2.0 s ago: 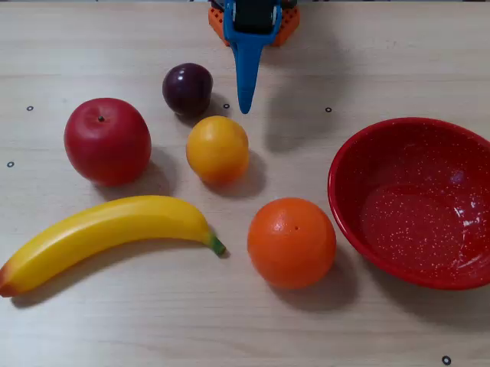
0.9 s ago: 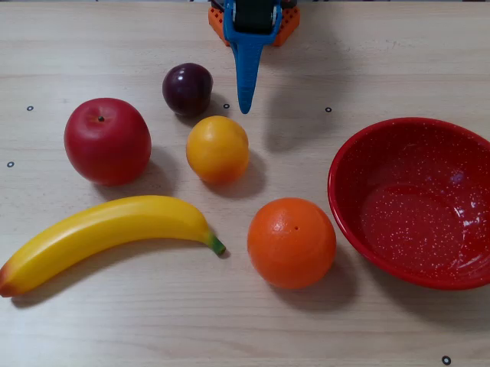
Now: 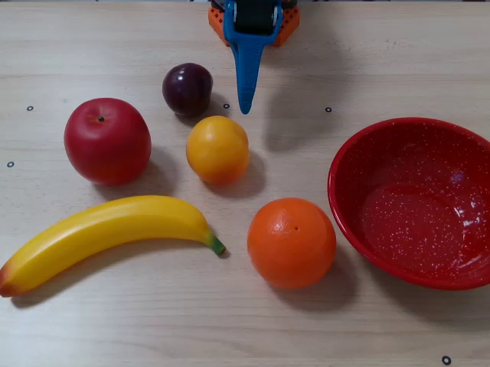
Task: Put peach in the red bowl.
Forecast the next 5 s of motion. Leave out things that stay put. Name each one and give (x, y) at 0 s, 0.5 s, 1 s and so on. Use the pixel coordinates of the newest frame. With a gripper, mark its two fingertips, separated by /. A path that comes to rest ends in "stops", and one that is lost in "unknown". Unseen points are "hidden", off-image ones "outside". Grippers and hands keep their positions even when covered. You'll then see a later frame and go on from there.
blue robot gripper: (245, 110)/(245, 113) (245, 95)/(247, 96) (238, 42)/(239, 44) (227, 58)/(227, 63) (221, 80)/(221, 94) (216, 104)/(215, 128) (215, 115)/(216, 148) (219, 118)/(221, 158) (219, 121)/(224, 170) (219, 123)/(226, 183) (218, 125)/(227, 190)

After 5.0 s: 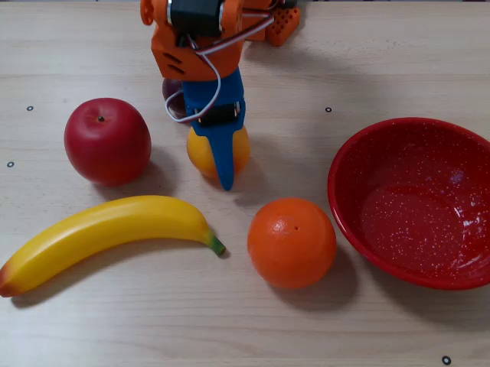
yellow-orange peach: (218, 144) (219, 146) (219, 146) (219, 150) (222, 146) (218, 122) (206, 98) (215, 97) (310, 100) (426, 104) (432, 158)
blue robot gripper: (218, 125)/(227, 190) (218, 126)/(234, 193) (218, 126)/(234, 191) (218, 128)/(236, 193) (219, 126)/(240, 187) (214, 107)/(237, 165) (201, 85)/(225, 141) (208, 85)/(240, 138) (284, 97)/(353, 132) (378, 112)/(488, 125) (386, 159)/(488, 181)

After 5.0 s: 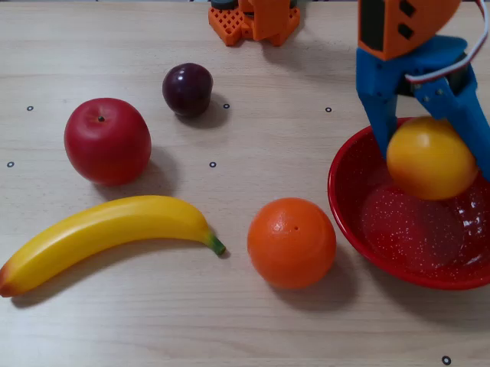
yellow-orange peach: (432, 158) (428, 187) (424, 194) (419, 200) (422, 205) (427, 208) stops
blue robot gripper: (386, 159)/(488, 181) (386, 187)/(484, 211) (382, 188)/(483, 211) (378, 189)/(481, 210) (379, 181)/(482, 198) (377, 161)/(460, 170) (366, 129)/(403, 132) (321, 102)/(328, 101) (264, 69)/(266, 69) (257, 36)/(259, 36) (242, 31)/(243, 32)

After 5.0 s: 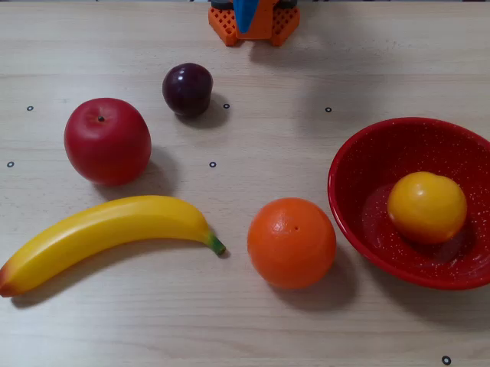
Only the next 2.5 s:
blue robot gripper: (242, 31)/(243, 32) (244, 80)/(246, 81) (248, 111)/(249, 113) (251, 110)/(252, 113) (256, 110)/(256, 113) (256, 110)/(256, 113)

